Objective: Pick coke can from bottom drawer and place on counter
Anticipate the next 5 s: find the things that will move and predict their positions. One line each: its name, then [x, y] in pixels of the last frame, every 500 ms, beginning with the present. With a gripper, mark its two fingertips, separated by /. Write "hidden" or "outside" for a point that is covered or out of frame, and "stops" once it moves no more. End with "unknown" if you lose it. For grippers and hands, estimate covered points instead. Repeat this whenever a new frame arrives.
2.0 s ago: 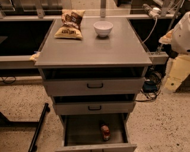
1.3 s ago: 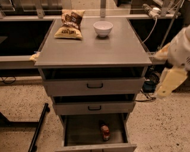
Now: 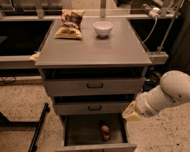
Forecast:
robot gripper with yellow fingers: [123, 115]/[123, 118] [120, 121]/[120, 124] [117, 125]/[118, 128] [114, 127]/[115, 129] [112, 129]/[113, 131] [107, 131]/[108, 133] [106, 130]/[107, 132] [105, 129]/[106, 134] [102, 128]/[105, 140] [103, 121]/[109, 144] [104, 116]/[109, 142]

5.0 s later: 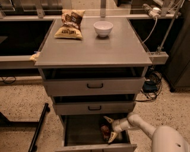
robot gripper with yellow fingers: [104, 116]/[109, 142] [104, 116]/[108, 142] [103, 114]/[107, 140] [103, 114]/[106, 139] [104, 115]/[107, 140] [105, 116]/[108, 140] [104, 116]/[107, 140] [103, 119]/[105, 139] [102, 121]/[104, 138] [102, 120]/[104, 137] [104, 120]/[106, 137]

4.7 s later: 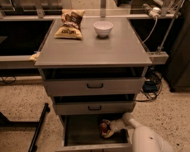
red coke can: [104, 129] [106, 129] [111, 126] [115, 124] [116, 126] [117, 128] [117, 129] [115, 129] [113, 129] [115, 125] [118, 119]
robot gripper with yellow fingers: [102, 120]/[104, 137] [105, 120]/[107, 138] [110, 117]/[111, 135] [113, 115]/[116, 134] [114, 117]/[117, 136] [115, 118]/[118, 138] [115, 118]/[117, 139] [113, 117]/[116, 139] [111, 116]/[115, 140] [112, 113]/[116, 138] [115, 104]/[120, 133]

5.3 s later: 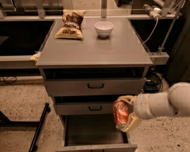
red coke can: [121, 115] [120, 106] [118, 97] [118, 86] [119, 72] [118, 64] [114, 52] [112, 43] [111, 43] [110, 46] [110, 47]
robot gripper with yellow fingers: [118, 99]/[123, 131] [116, 90]/[122, 121] [115, 81]/[120, 111] [114, 71]/[120, 99] [115, 58]/[123, 84] [115, 50]/[121, 75] [111, 40]/[117, 61] [111, 31]/[113, 52] [111, 33]/[110, 52] [110, 37]/[108, 55] [110, 38]/[107, 55]

